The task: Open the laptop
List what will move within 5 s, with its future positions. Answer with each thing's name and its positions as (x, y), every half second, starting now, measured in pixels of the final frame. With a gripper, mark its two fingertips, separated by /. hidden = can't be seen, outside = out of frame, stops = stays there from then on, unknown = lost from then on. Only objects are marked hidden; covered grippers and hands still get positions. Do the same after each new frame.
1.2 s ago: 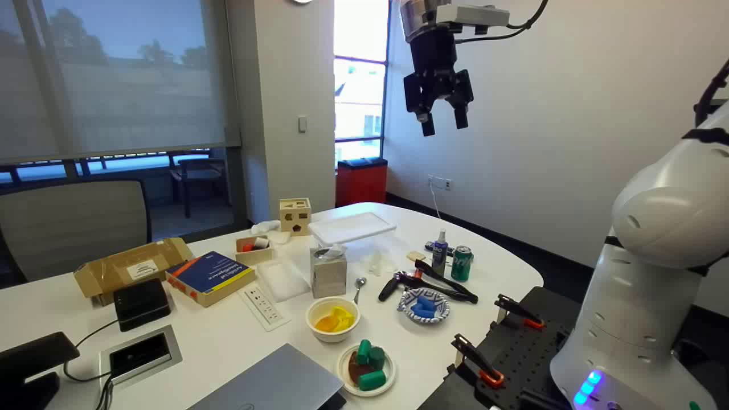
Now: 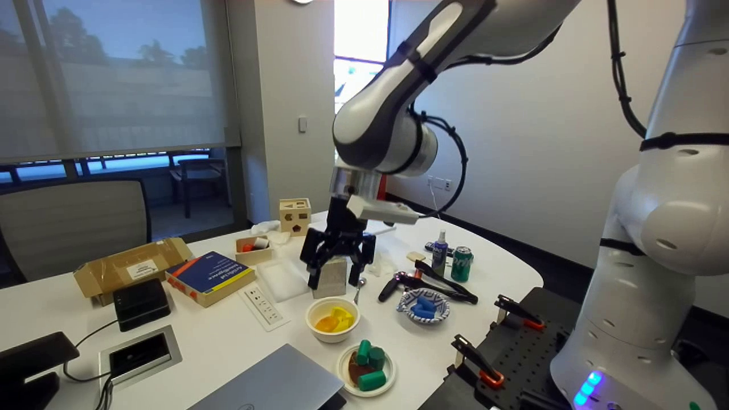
gray laptop: (270, 392) (270, 392) (270, 392) (270, 392) (270, 392) (270, 392) (270, 392) (268, 390) (263, 386) (257, 383) (257, 383)
gripper: (350, 283)/(314, 285) (360, 339)/(328, 337) (363, 364)/(335, 359) (356, 381)/(328, 374) (348, 395)/(319, 386) (336, 396)/(308, 384) (332, 395)/(307, 380) (328, 388)/(307, 373) (317, 370)/(298, 355) (308, 364)/(289, 348) (307, 371)/(289, 350)

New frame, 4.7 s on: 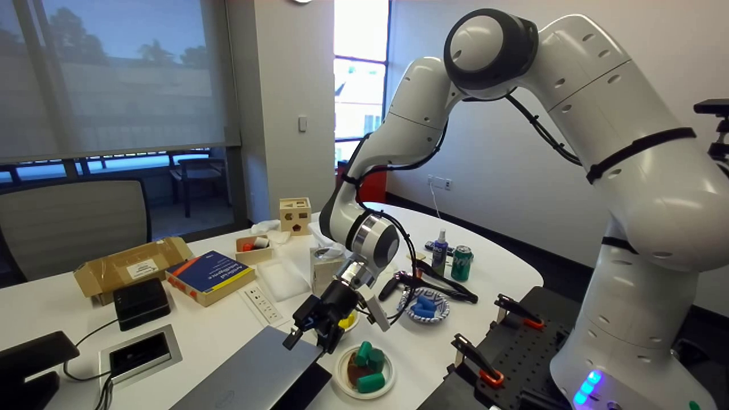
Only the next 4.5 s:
gray laptop: (257, 383) (256, 384) (253, 385) (253, 385) (249, 382) (242, 377) (238, 373) (242, 367) stops
gripper: (308, 366)/(289, 350) (303, 369)/(286, 345) (298, 358)/(285, 327) (294, 349)/(285, 316) (288, 340)/(280, 307) (274, 321)/(268, 287) (268, 303)/(258, 272) (279, 283)/(265, 258) (271, 280)/(256, 256) (281, 288)/(260, 267)

